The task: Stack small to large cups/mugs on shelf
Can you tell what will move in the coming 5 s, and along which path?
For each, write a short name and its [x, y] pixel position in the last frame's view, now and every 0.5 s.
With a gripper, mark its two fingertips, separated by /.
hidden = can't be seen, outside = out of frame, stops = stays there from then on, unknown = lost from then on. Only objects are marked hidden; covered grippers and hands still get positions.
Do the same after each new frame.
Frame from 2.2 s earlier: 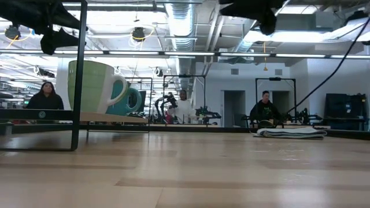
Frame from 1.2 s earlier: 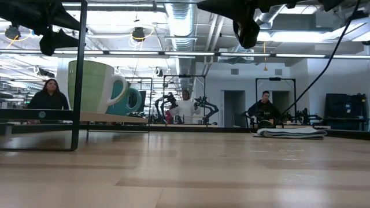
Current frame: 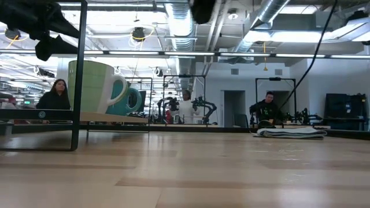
robot's right gripper: outside outside outside outside/[85, 1] outside/[91, 18] outside/[120, 39] outside/[114, 22] outside/[111, 20] [63, 16]/[93, 51] [57, 14]/[89, 50] outside/[82, 41]

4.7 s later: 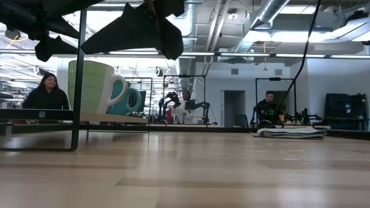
large teal mug with white handle: hidden hidden hidden hidden hidden hidden hidden [1, 72] [3, 72] [5, 78] [18, 81]
robot's right gripper: [54, 10]/[86, 48] outside/[77, 35] outside/[33, 57] outside/[21, 42] outside outside outside/[5, 69] outside outside outside/[6, 68] [45, 64]/[53, 70]

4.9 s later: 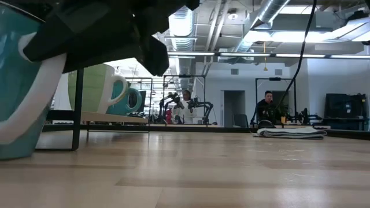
large teal mug with white handle: [12, 81] [43, 83] [86, 85] [126, 87] [156, 91] [158, 90] [157, 90] [159, 95] stops
black metal and wood shelf: [61, 98] [64, 98] [74, 98] stops
light green mug with white handle: [95, 87] [97, 87] hidden hidden [105, 88] stops
robot's right gripper: [40, 60]/[49, 67] [101, 64]/[106, 69] [148, 65]/[150, 70] [197, 60]/[197, 68] [217, 90]/[219, 94] [222, 114]/[226, 116] [219, 107]/[223, 110] [212, 66]/[217, 72] [245, 20]/[250, 25] outside [298, 11]/[298, 12]

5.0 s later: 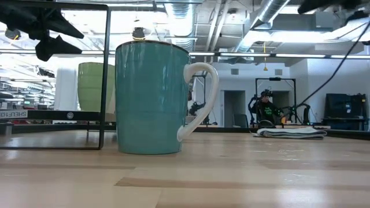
robot's right gripper: [298, 11]/[298, 12] [283, 28]/[283, 30] [242, 44]/[245, 54] [224, 39]/[230, 57] [224, 21]/[225, 40] [230, 21]/[226, 45] [208, 32]/[213, 53] [194, 48]/[205, 64] [207, 65]/[217, 76] [200, 64]/[210, 79] [191, 65]/[201, 79]

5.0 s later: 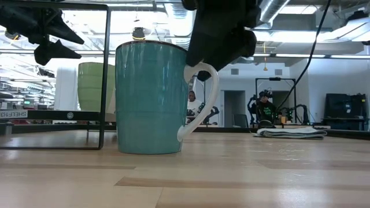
large teal mug with white handle: [160, 97] [160, 97] [160, 97] [160, 97] [161, 97] [164, 98] [172, 99] [168, 89] [157, 70] [143, 55] [128, 43]
robot's right gripper: [191, 65]/[201, 79] [192, 64]/[202, 80] [191, 64]/[201, 81] [191, 68]/[201, 84] [197, 76]/[202, 84] [200, 80]/[202, 83] [205, 82]/[207, 85] [201, 70]/[202, 72] [184, 51]/[185, 53] [168, 36]/[170, 39] [152, 23]/[153, 27]

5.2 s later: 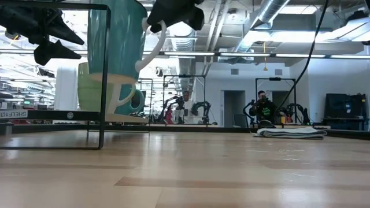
large teal mug with white handle: [122, 38] [104, 48] [85, 59] [77, 62] [72, 55] [69, 54] [69, 59] [71, 65] [72, 70] [74, 71] [75, 71]
robot's right gripper: [151, 24]/[152, 27] [130, 45]/[132, 48] [111, 41]/[113, 44] [107, 39]/[110, 43] [101, 32]/[104, 36] [99, 34]/[102, 38] [90, 41]/[93, 45] [95, 47]/[99, 51] [102, 54]/[106, 58] [104, 55]/[109, 60] [105, 55]/[109, 60]

